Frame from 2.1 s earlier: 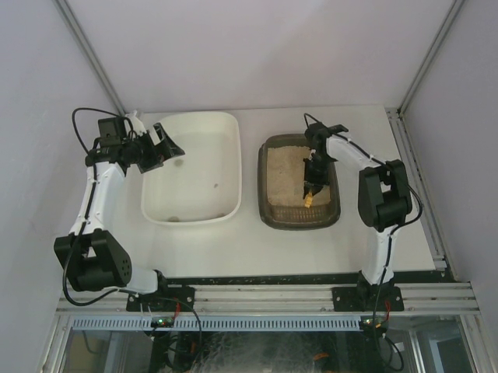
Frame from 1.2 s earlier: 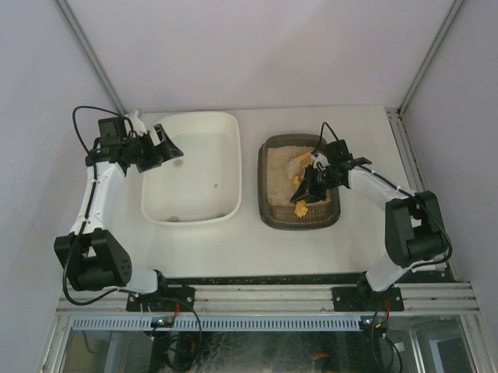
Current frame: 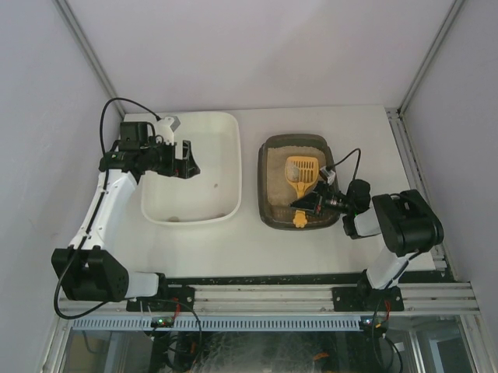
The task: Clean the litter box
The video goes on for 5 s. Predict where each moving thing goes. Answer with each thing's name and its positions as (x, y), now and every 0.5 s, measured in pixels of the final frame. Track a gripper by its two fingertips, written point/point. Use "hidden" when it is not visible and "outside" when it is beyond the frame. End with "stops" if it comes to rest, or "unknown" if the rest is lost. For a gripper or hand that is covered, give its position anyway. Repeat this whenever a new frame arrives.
yellow slotted litter scoop: (301, 186) (293, 187) (300, 187) (295, 189) (267, 177) (238, 171) (214, 182) (221, 175) (286, 164) (344, 176) (371, 195)
grey litter clump: (293, 171) (285, 175) (295, 176) (296, 179) (264, 170) (232, 164) hidden (207, 218) stops
robot's left gripper: (176, 166)/(199, 170) (177, 166)/(199, 171) (180, 170)/(202, 175) (178, 172)/(200, 176) (155, 172)/(178, 171) (141, 176)/(163, 171) (137, 181)/(158, 175) (132, 177)/(156, 174) (154, 131)/(176, 149) (249, 108)/(245, 139) (299, 147)/(280, 166)
robot's right gripper: (289, 204)/(289, 205) (284, 207)/(284, 207) (288, 204)/(288, 205) (284, 207)/(284, 207) (277, 197)/(277, 198) (235, 201)/(236, 201) (227, 205)/(229, 204) (242, 196)/(243, 194) (301, 181)/(303, 180) (329, 204)/(331, 204) (351, 219)/(352, 220)

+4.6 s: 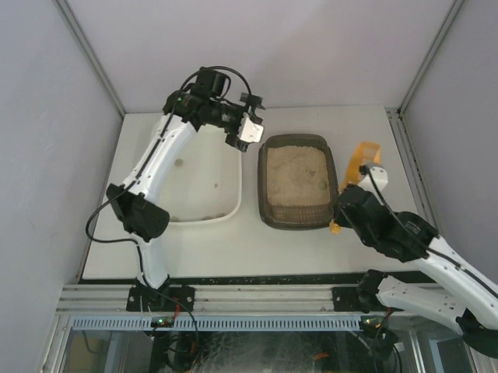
yellow slotted litter scoop: (356, 181) (376, 200) (383, 205) (389, 209) (396, 212) (401, 216) (402, 217) (402, 217) (403, 217) (399, 215) (391, 212)
brown litter box with sand: (299, 182) (299, 182) (299, 182) (299, 182) (300, 182) (303, 181) (295, 189) (287, 197) (286, 203) stops
white plastic tub: (192, 169) (192, 169) (192, 169) (192, 169) (192, 169) (192, 169) (190, 169) (186, 170) (180, 171) stops
grey litter clump: (323, 185) (323, 185) hidden hidden hidden hidden hidden hidden (301, 189) stops
robot's left gripper: (265, 111)/(256, 141) (308, 152)/(289, 169) (337, 162)/(317, 177) (343, 159)/(327, 177) (340, 159)/(331, 171) (334, 166)/(334, 166) (327, 165)/(327, 165) (307, 171)/(307, 171) (304, 171)/(304, 171) (302, 171)/(302, 171) (297, 171)/(297, 171)
robot's right gripper: (337, 206)/(339, 206) (351, 222)/(353, 222) (355, 226)/(357, 227) (358, 227)/(359, 228) (361, 228)/(362, 229) stops

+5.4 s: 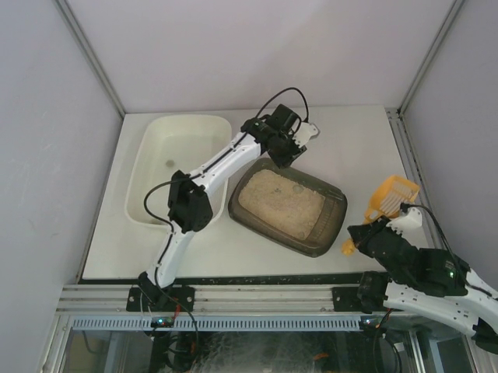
yellow slotted litter scoop: (384, 210) (386, 209) (387, 208) (389, 209) (363, 204) (317, 189) (289, 185) (283, 191) (279, 195) (272, 196) (273, 195)
brown litter box with sand: (288, 207) (288, 207) (288, 207) (294, 204) (292, 198) (285, 197) stops
grey litter clump: (298, 188) (298, 188) (298, 188) (294, 185) (278, 182) (263, 186) hidden (259, 190) (259, 190) (259, 190) (263, 187)
grey litter clump: hidden hidden hidden hidden (291, 166) hidden hidden (276, 169) (276, 169) hidden hidden
robot's left gripper: (283, 159)/(289, 167) (293, 146)/(292, 169) (291, 169)/(288, 177) (284, 170)/(284, 172) (264, 172)/(265, 173) (247, 188)/(248, 189) (244, 186)/(268, 191) (221, 139)/(245, 141) (211, 146)/(227, 144) (190, 152)/(210, 152) (182, 154)/(202, 154)
robot's right gripper: (352, 228)/(353, 229) (347, 227)/(348, 227) (352, 227)/(353, 227) (355, 227)/(356, 228) (341, 227)/(342, 228) (296, 199)/(297, 199) (279, 209)/(281, 210) (278, 218)/(279, 218) (275, 216)/(276, 216) (271, 219)/(272, 220) (267, 215)/(268, 216)

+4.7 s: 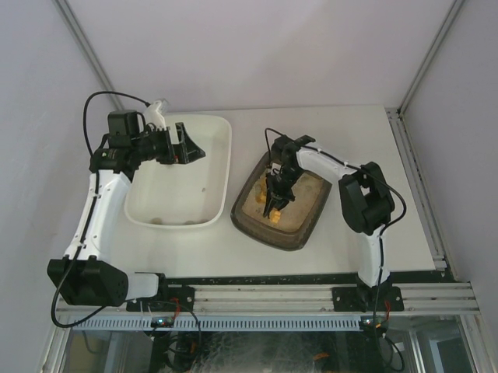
yellow slotted litter scoop: (268, 197) (278, 193) (288, 194) (295, 195) (300, 192) (296, 192) (273, 176) (230, 174) (205, 189) (221, 177) (309, 167)
grey litter clump: (259, 190) (266, 184) (277, 183) (286, 185) (293, 184) (287, 184) (263, 170) (223, 170) hidden (194, 205) (190, 206)
robot's left gripper: (183, 153)/(204, 153) (182, 155)/(202, 156) (170, 167)/(194, 171) (160, 169)/(185, 173) (158, 171)/(184, 175) (158, 171)/(184, 175) (143, 164)/(168, 164) (98, 159)/(121, 145) (94, 165)/(115, 151) (117, 153)/(140, 146) (221, 131)/(240, 142)
robot's right gripper: (266, 217)/(267, 217) (274, 214)/(275, 214) (279, 217)/(280, 217) (286, 216)/(287, 216) (288, 218)/(288, 218) (282, 220)/(283, 220) (274, 208)/(275, 208) (226, 193)/(227, 192) (223, 210)/(224, 209) (236, 196)/(238, 195) (305, 193)/(307, 193)

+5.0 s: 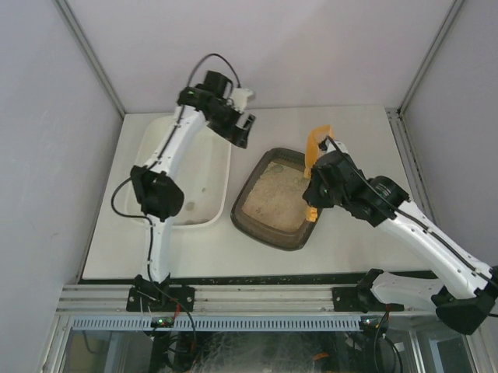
yellow slotted litter scoop: (316, 166) (330, 185) (331, 188) (325, 189) (321, 189) (326, 187) (332, 184) (330, 185) (313, 190) (298, 198) (297, 198)
brown litter box with sand: (282, 199) (282, 199) (282, 199) (280, 200) (280, 200) (280, 200) (281, 201) (286, 204) (292, 204) stops
robot's left gripper: (228, 134)/(246, 146) (254, 147)/(273, 159) (264, 159)/(269, 161) (253, 177)/(259, 176) (251, 183)/(269, 180) (251, 183)/(259, 183) (252, 183)/(256, 183) (256, 191)/(260, 189) (259, 194)/(263, 192) (245, 180)/(266, 177) (266, 140)/(278, 152)
robot's right gripper: (307, 196)/(309, 196) (320, 213)/(321, 214) (319, 212)/(320, 212) (315, 215)/(316, 215) (310, 216)/(312, 216) (314, 214)/(316, 214) (320, 210)/(322, 210) (320, 211)/(321, 211) (301, 218)/(302, 219) (288, 220)/(289, 221) (286, 221)/(287, 222)

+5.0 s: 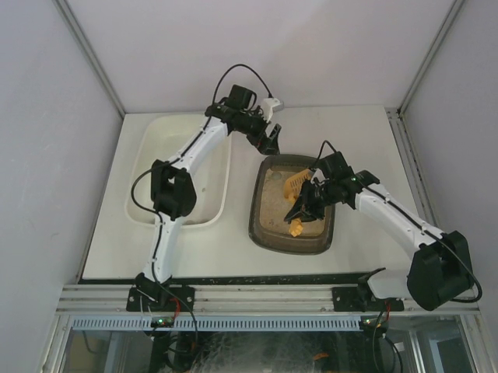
yellow slotted litter scoop: (296, 198) (299, 202) (298, 209) (290, 214) (278, 216) (267, 219) (256, 218) (257, 218) (267, 219) (281, 217) (290, 216)
brown litter box with sand: (292, 204) (292, 206) (290, 216) (288, 223) (289, 225) (289, 228) (283, 224) stops
grey litter clump: (190, 222) hidden (190, 222) (189, 222) (188, 222) (188, 222) (184, 222) (183, 222) (183, 222) stops
grey litter clump: (276, 176) (274, 178) (264, 190) (257, 200) (257, 202) (256, 204) (249, 203) (248, 202) (256, 204) (270, 202) (280, 203)
robot's left gripper: (268, 140)/(279, 154) (276, 158)/(281, 176) (260, 174)/(265, 186) (249, 187)/(258, 196) (250, 187)/(259, 196) (251, 187)/(261, 195) (247, 184)/(259, 191) (247, 184)/(260, 191) (247, 184)/(260, 191) (246, 186)/(259, 192) (242, 173)/(257, 181)
robot's right gripper: (286, 221)/(287, 221) (287, 225)/(288, 226) (292, 233)/(293, 234) (276, 246)/(277, 246) (271, 248)/(272, 249) (259, 241)/(260, 242) (245, 231)/(245, 232) (246, 233)/(246, 234) (259, 242)/(260, 242) (271, 243)/(272, 243) (283, 242)/(283, 241)

